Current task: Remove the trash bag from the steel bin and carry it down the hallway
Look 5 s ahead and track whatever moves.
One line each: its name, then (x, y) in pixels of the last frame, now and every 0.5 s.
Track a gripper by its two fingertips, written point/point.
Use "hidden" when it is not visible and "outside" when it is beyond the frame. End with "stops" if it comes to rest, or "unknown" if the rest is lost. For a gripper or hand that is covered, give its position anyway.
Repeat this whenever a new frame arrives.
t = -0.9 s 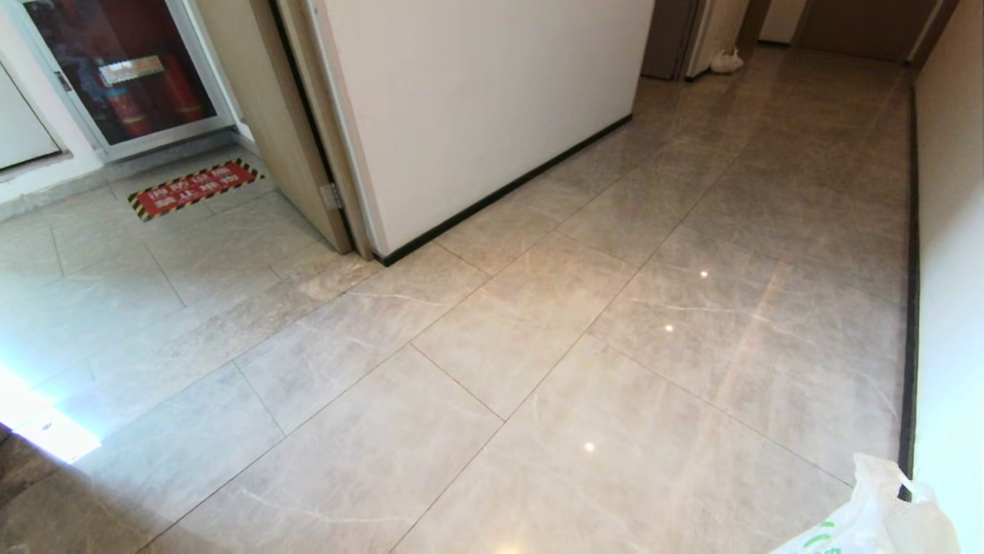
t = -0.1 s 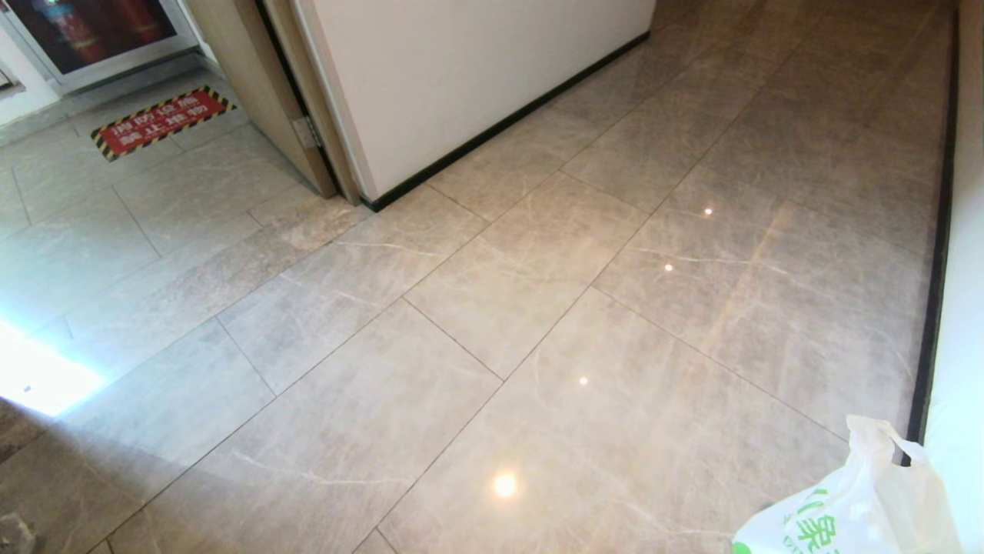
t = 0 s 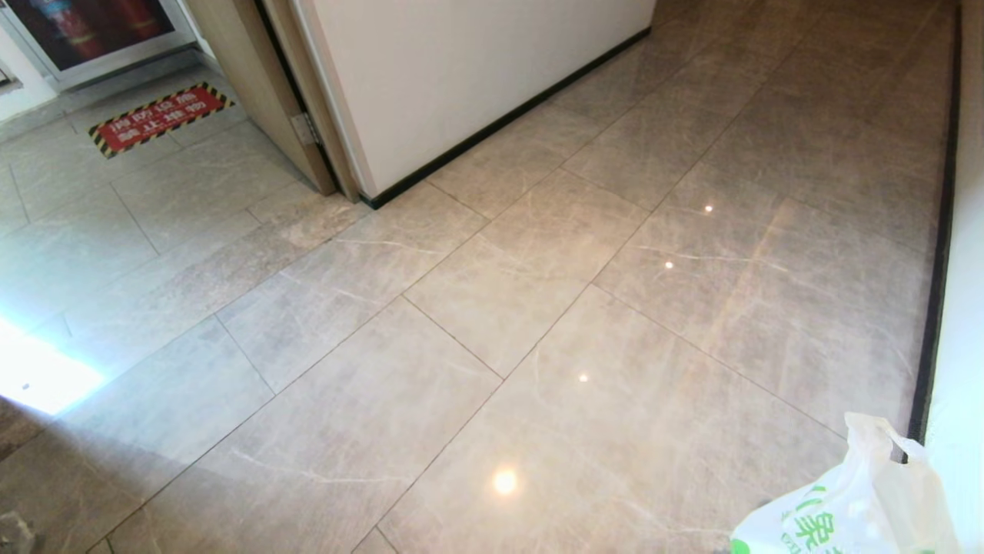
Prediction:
white plastic bag with green print: (853, 516) (849, 504) (834, 478) (726, 376) (685, 380) (668, 400) stops
robot's right gripper: outside outside outside (793, 322)/(795, 322) (725, 317)/(733, 316) (706, 327)/(746, 318) (738, 364)/(796, 347) (749, 412)/(811, 379) (798, 430)/(865, 381) (846, 495)/(911, 421) (874, 469)/(953, 422)

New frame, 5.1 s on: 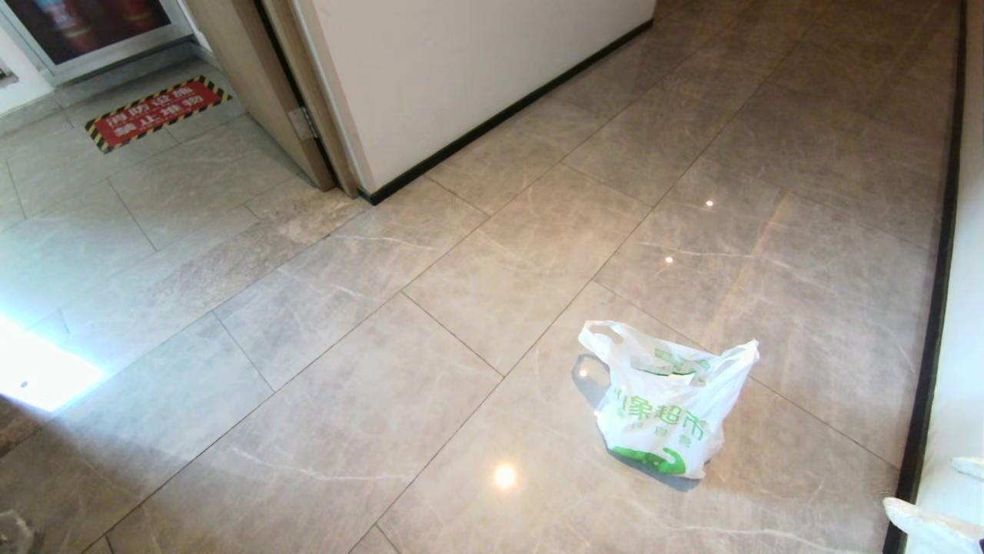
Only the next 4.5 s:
white plastic bag with green print: (667, 400) (667, 400) (667, 400) (667, 400) (667, 400) (667, 400) (664, 406) (657, 423) (652, 443) (649, 454)
robot's right gripper: (883, 473)/(953, 432) outside outside outside stops

